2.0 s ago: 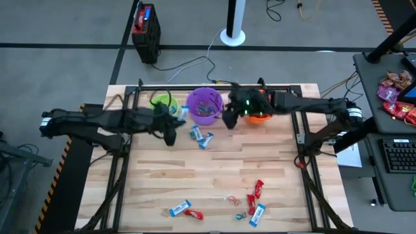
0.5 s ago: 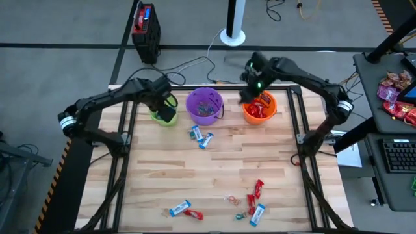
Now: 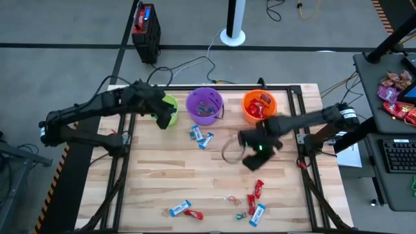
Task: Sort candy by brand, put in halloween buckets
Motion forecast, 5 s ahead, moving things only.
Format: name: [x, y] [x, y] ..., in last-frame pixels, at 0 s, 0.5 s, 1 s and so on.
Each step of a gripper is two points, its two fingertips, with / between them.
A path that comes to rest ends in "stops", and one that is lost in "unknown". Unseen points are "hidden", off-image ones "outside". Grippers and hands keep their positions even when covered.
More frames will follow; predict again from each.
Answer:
red candy bar: [259, 189] [259, 189] [261, 189] [259, 189] [257, 189] [252, 142] [249, 105] [259, 108] stops
robot's left gripper: [174, 107]/[176, 110] [175, 113]/[177, 116] [180, 116]/[182, 120] [181, 118]/[183, 121] [181, 118]/[182, 121] [181, 119]/[183, 123] [175, 151]/[176, 154] [179, 181]/[180, 185] [179, 204]/[181, 214] [177, 203]/[180, 212] [179, 205]/[179, 207]
robot's right gripper: [257, 168]/[262, 164] [257, 185]/[265, 183] [259, 181]/[263, 179] [264, 191]/[262, 183] [264, 189]/[263, 183] [249, 177]/[249, 176] [258, 103]/[258, 103] [260, 103]/[264, 100] [256, 104]/[262, 99] [254, 109]/[259, 102] [252, 109]/[257, 103]

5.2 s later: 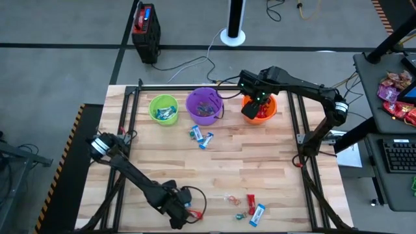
blue and white candy bar: [180, 208] [182, 175] hidden hidden hidden [163, 114] stops
robot's left gripper: [179, 206]/[179, 206] [181, 178]/[181, 179] [156, 103]/[156, 103] [157, 109]/[158, 109] [158, 103]/[161, 108] [165, 100]/[168, 105] [150, 100]/[153, 106] [153, 100]/[157, 107] [160, 152]/[158, 160] [178, 187]/[178, 194] [183, 204]/[183, 212]
robot's right gripper: [252, 109]/[257, 103] [252, 109]/[257, 103] [251, 118]/[257, 112] [267, 157]/[273, 152] [252, 195]/[258, 189] [234, 202]/[234, 192] [230, 203]/[231, 194] [233, 195]/[233, 195] [213, 113]/[214, 113] [207, 99]/[209, 97] [218, 106]/[221, 99]

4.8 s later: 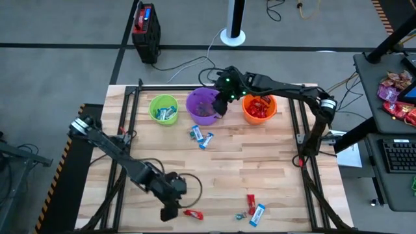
red candy bar: [194, 214] [194, 214] [200, 202] [210, 167] [221, 112] [219, 107] [224, 99] [257, 112] hidden hidden [259, 106]
robot's left gripper: [180, 200]/[180, 207] [190, 207]/[189, 215] [191, 211]/[191, 212] [205, 161]/[205, 162] [221, 117]/[221, 117] [225, 116]/[225, 116] [220, 112]/[222, 116] [193, 121]/[198, 128] [187, 120]/[190, 128] [188, 115]/[191, 123] [189, 115]/[192, 123]
robot's right gripper: [212, 104]/[215, 98] [224, 109]/[226, 102] [237, 110]/[239, 102] [244, 132]/[242, 122] [227, 123]/[226, 113] [217, 113]/[218, 106] [222, 100]/[223, 98] [261, 99]/[264, 98] [248, 140]/[252, 137] [267, 202]/[275, 198] [254, 216]/[262, 214]

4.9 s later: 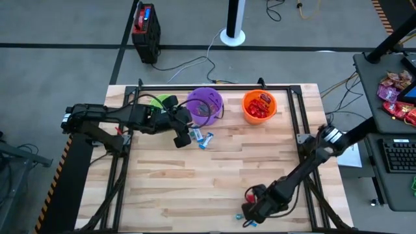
blue and white candy bar: [257, 215] [258, 214] [277, 198] [276, 199] [275, 201] [248, 175] [215, 143] [196, 146] [190, 148] hidden hidden
robot's left gripper: [189, 115]/[192, 123] [189, 115]/[192, 123] [189, 114]/[192, 122] [190, 114]/[192, 122] [190, 114]/[192, 122] [188, 113]/[190, 121] [182, 136]/[178, 144] [193, 145]/[187, 152] [192, 154]/[190, 157] [191, 138]/[191, 139] [160, 109]/[161, 110]
robot's right gripper: [257, 215]/[265, 213] [257, 214]/[265, 212] [264, 196]/[272, 193] [268, 200]/[271, 192] [269, 196]/[270, 194] [250, 184]/[250, 183] [210, 129]/[210, 128] [196, 142]/[195, 141] [188, 144]/[187, 143] [197, 128]/[198, 121] [209, 120]/[214, 113]

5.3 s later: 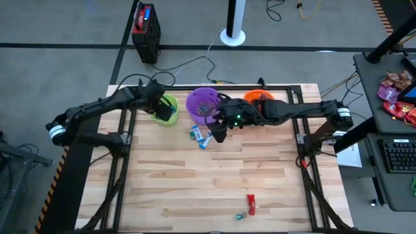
blue and white candy bar: [206, 140] hidden hidden hidden [222, 160] [221, 159] [219, 158] [215, 161] [210, 165] [200, 164] [195, 161]
robot's left gripper: [160, 109]/[163, 111] [161, 103]/[167, 107] [153, 92]/[157, 97] [152, 94]/[157, 99] [154, 95]/[159, 100] [154, 95]/[159, 100] [157, 96]/[161, 101] [158, 97]/[162, 103] [171, 144]/[168, 152] [187, 155]/[184, 163] [193, 159]/[192, 163]
robot's right gripper: [208, 124]/[212, 118] [205, 143]/[209, 139] [203, 141]/[207, 137] [215, 153]/[217, 149] [232, 155]/[230, 149] [230, 159]/[227, 152] [225, 158]/[223, 153] [223, 157]/[223, 156] [209, 166]/[209, 165] [203, 165]/[202, 165] [197, 162]/[196, 162]

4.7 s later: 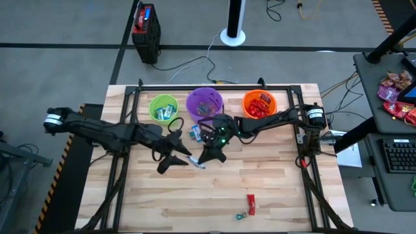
blue and white candy bar: [196, 162] [194, 161] hidden [170, 109] [169, 109] [168, 112] stops
red candy bar: [251, 204] [251, 204] [251, 204] [251, 204] [254, 204] [256, 202] [237, 151] hidden [256, 108] stops
robot's left gripper: [191, 156]/[188, 164] [192, 160]/[191, 161] [167, 123]/[167, 124] [160, 104]/[161, 106] [164, 106]/[165, 109] [155, 108]/[157, 111] [164, 117]/[166, 120] [189, 163]/[190, 166] [209, 188]/[211, 193] [232, 202]/[233, 212] [236, 208]/[237, 217]
robot's right gripper: [199, 163]/[199, 163] [196, 161]/[196, 161] [205, 157]/[208, 154] [246, 187]/[251, 182] [249, 205]/[258, 201] [254, 200]/[259, 197] [236, 176]/[237, 175] [245, 111]/[247, 110] [258, 99]/[263, 95] [258, 109]/[263, 103] [258, 109]/[264, 103]

